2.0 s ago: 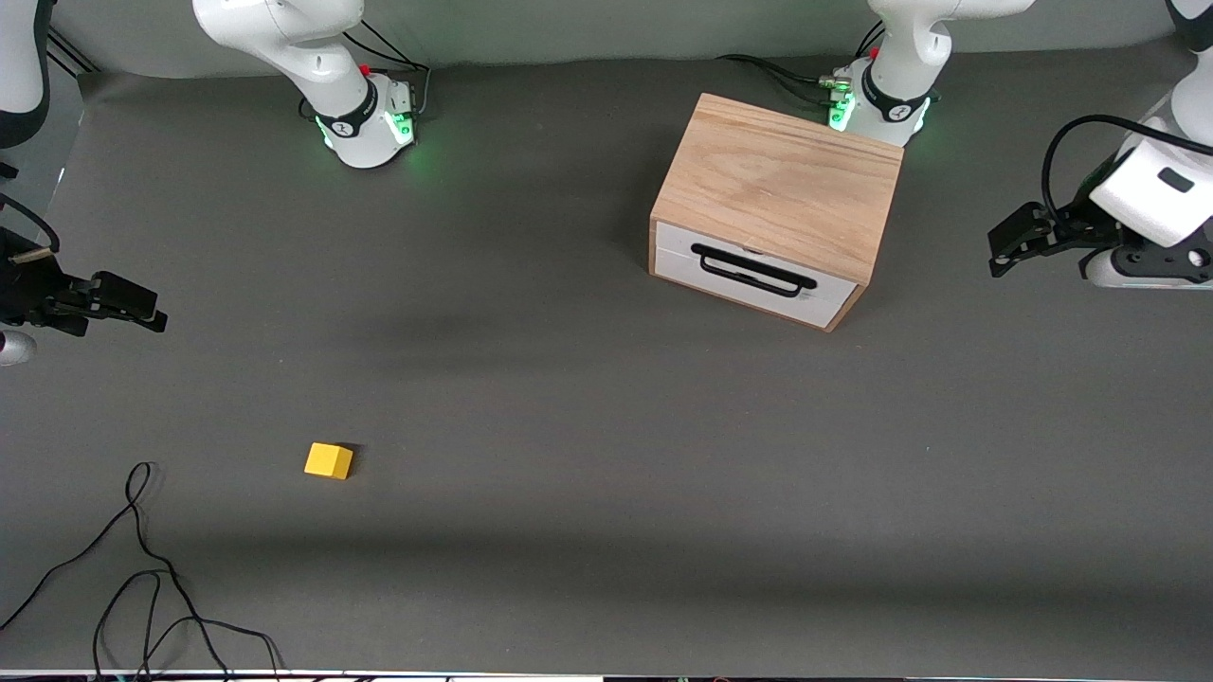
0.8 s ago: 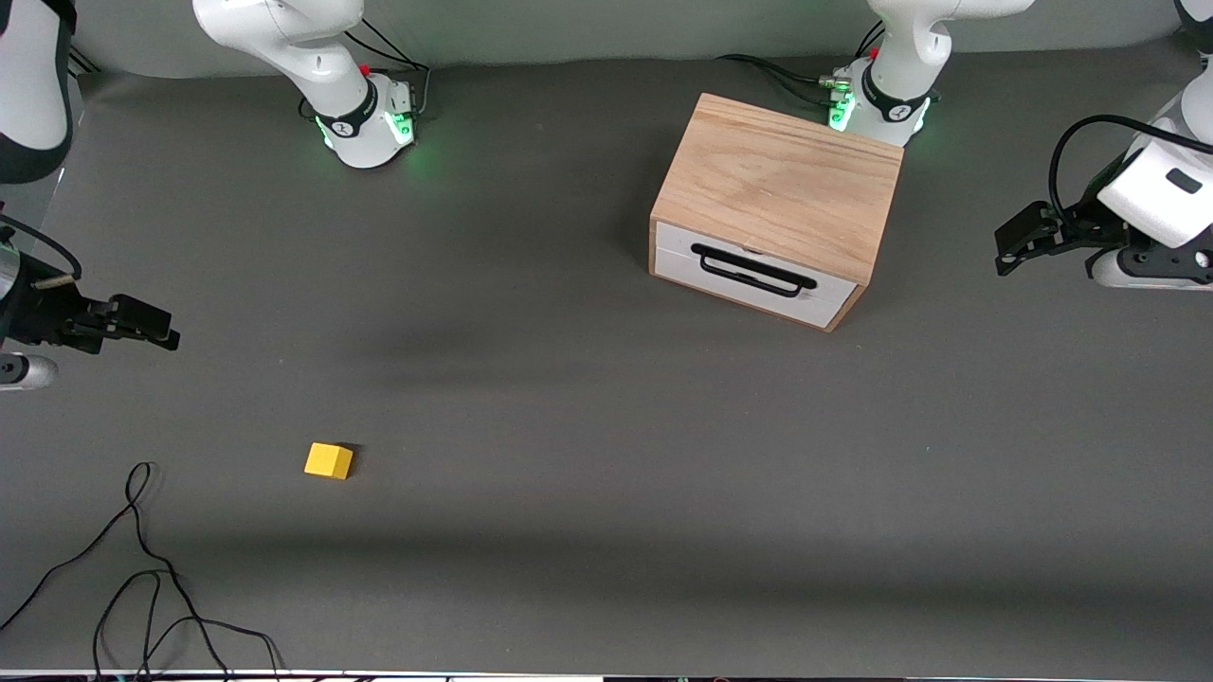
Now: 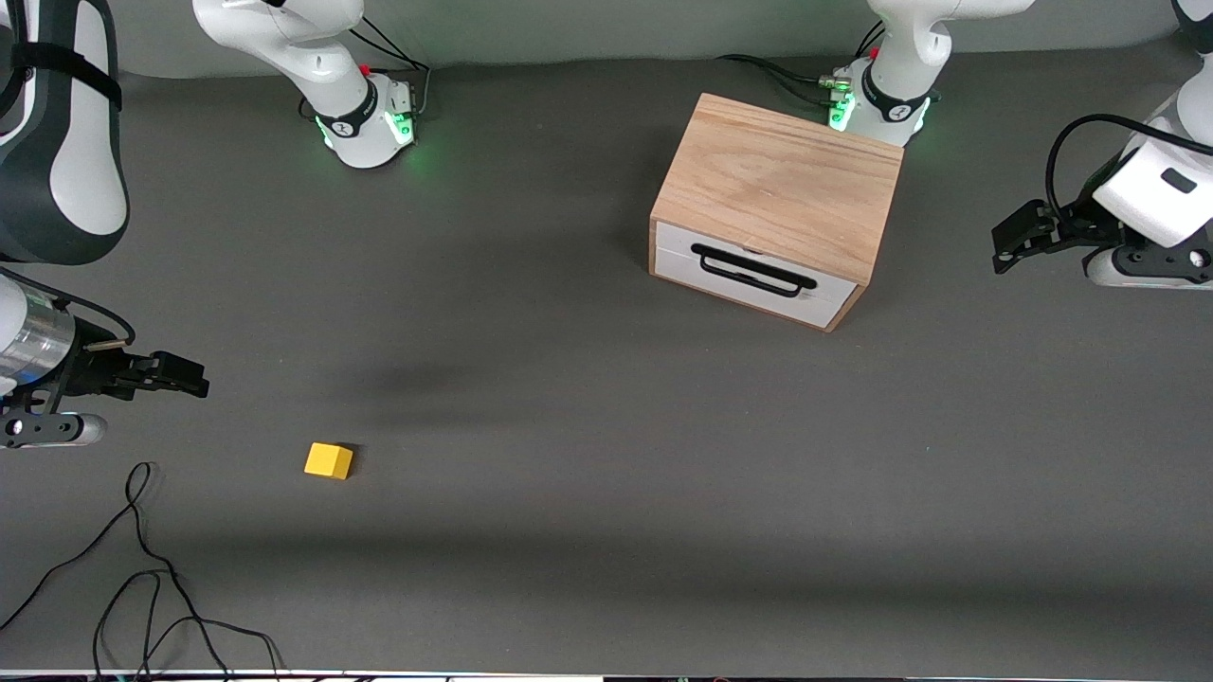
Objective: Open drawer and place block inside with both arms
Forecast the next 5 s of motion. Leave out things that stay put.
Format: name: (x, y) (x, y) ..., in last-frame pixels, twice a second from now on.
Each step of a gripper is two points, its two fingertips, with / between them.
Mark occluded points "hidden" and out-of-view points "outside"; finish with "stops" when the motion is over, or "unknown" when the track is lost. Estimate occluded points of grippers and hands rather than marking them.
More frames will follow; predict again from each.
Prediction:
robot's left gripper: (1000, 266)/(1084, 268) (1001, 266)/(1085, 268) (1001, 266)/(1085, 268) (1001, 266)/(1085, 268) (1001, 265)/(1085, 267) (1001, 265)/(1084, 267) (974, 266)/(1054, 257) (842, 281)/(897, 239) (775, 319)/(811, 267) (729, 322)/(760, 274) (726, 312)/(754, 265)
robot's right gripper: (136, 392)/(203, 390) (135, 393)/(203, 390) (130, 385)/(198, 382) (122, 377)/(190, 374) (126, 373)/(194, 370) (125, 373)/(193, 369) (126, 373)/(195, 369) (132, 388)/(200, 384) (209, 445)/(267, 443) (255, 463)/(309, 462) (287, 462)/(337, 461)

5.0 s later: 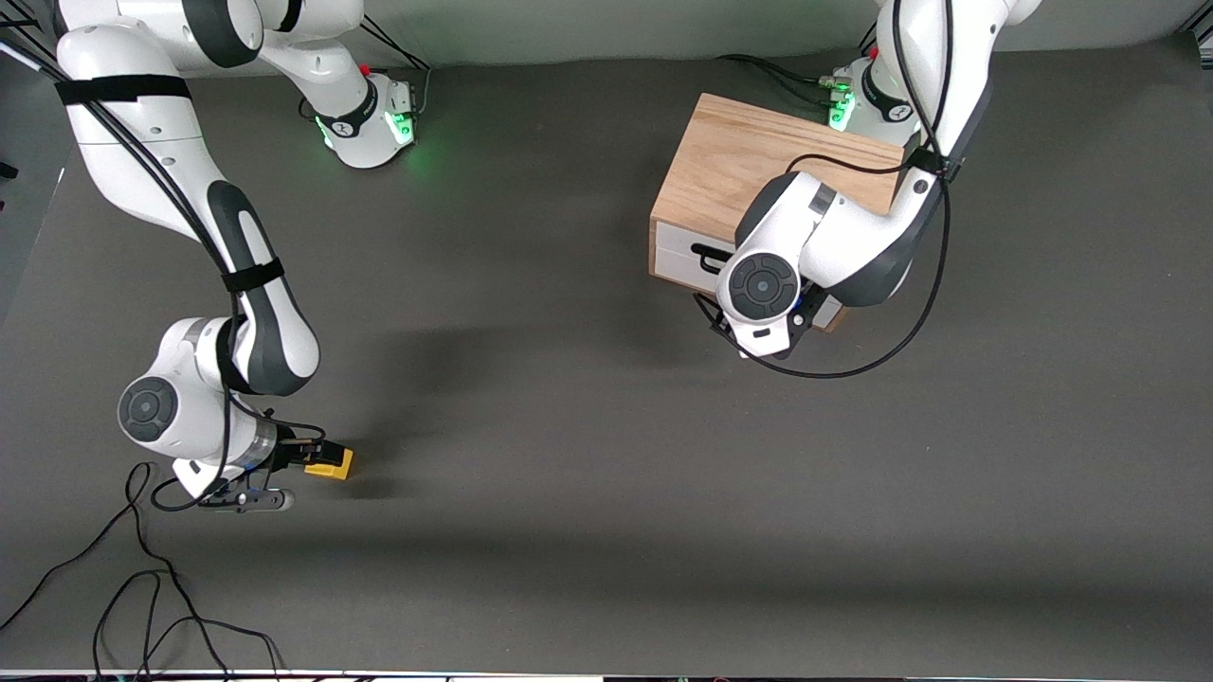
yellow block: (330, 460) (330, 460) (330, 462) (308, 453) (256, 400) (273, 377) (309, 369) (345, 363) (435, 335) (521, 311) (646, 269)
white-fronted drawer with black handle: (752, 271) (752, 271) (752, 271) (752, 271) (749, 279) (745, 289) stops
robot's left gripper: (726, 311)/(755, 265) (727, 310)/(755, 264) (725, 314)/(753, 269) (721, 322)/(749, 278) (729, 319)/(738, 307) (730, 338)/(735, 330) (731, 356)/(746, 334) (759, 350)/(799, 302) (890, 292)/(961, 256) (961, 299)/(1048, 287) (997, 300)/(1086, 297)
robot's right gripper: (287, 462)/(337, 461) (300, 461)/(348, 460) (315, 466)/(343, 465) (293, 457)/(323, 456) (239, 408)/(274, 405) (258, 381)/(295, 374) (289, 381)/(326, 375) (325, 369)/(361, 366) (414, 336)/(452, 334) (504, 309)/(541, 308) (626, 268)/(662, 269)

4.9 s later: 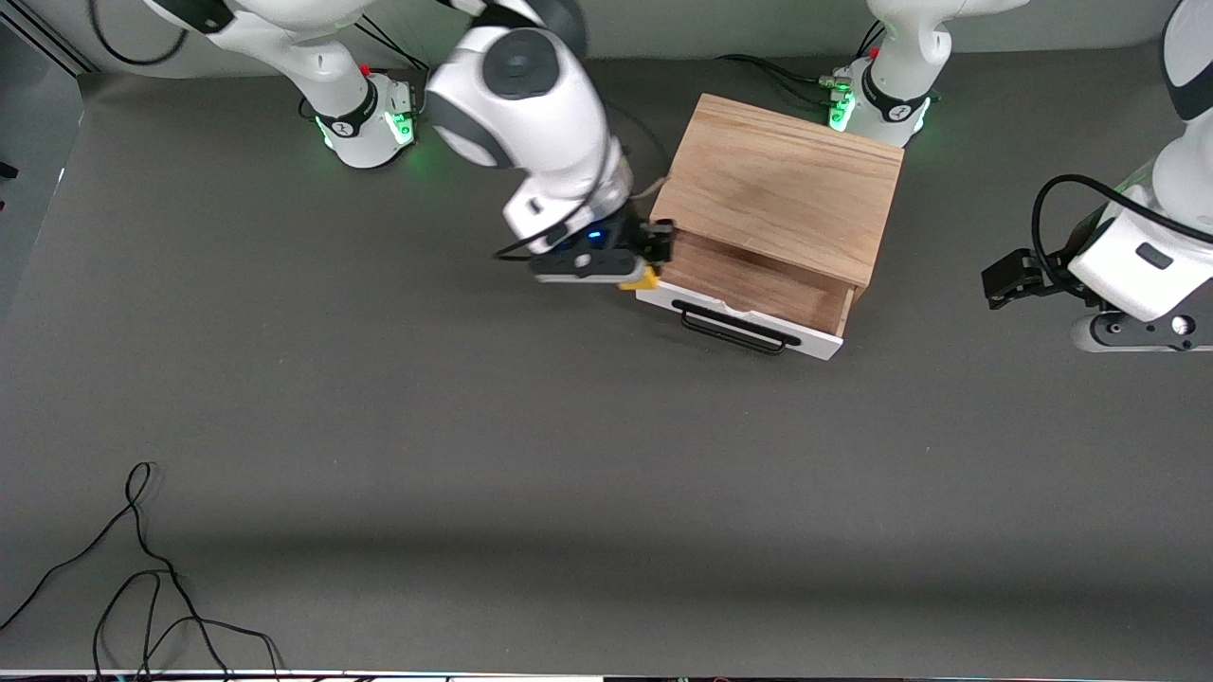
yellow block: (641, 271) (686, 252) stops
robot's left gripper: (995, 301)/(1084, 298) (997, 299)/(1086, 297) (1000, 300)/(1089, 297) (1000, 300)/(1089, 297) (1000, 300)/(1089, 297) (1002, 299)/(1091, 295) (979, 276)/(1064, 272) (1036, 280)/(1123, 279) (1042, 296)/(1131, 298) (1033, 289)/(1122, 291) (1034, 274)/(1124, 276)
robot's right gripper: (615, 271)/(652, 271) (668, 260)/(700, 264) (672, 259)/(704, 264) (664, 272)/(695, 278) (659, 274)/(701, 281) (648, 277)/(704, 289) (569, 299)/(631, 315) (376, 359)/(444, 371) (194, 385)/(259, 393) (165, 361)/(231, 367) (134, 347)/(204, 349)

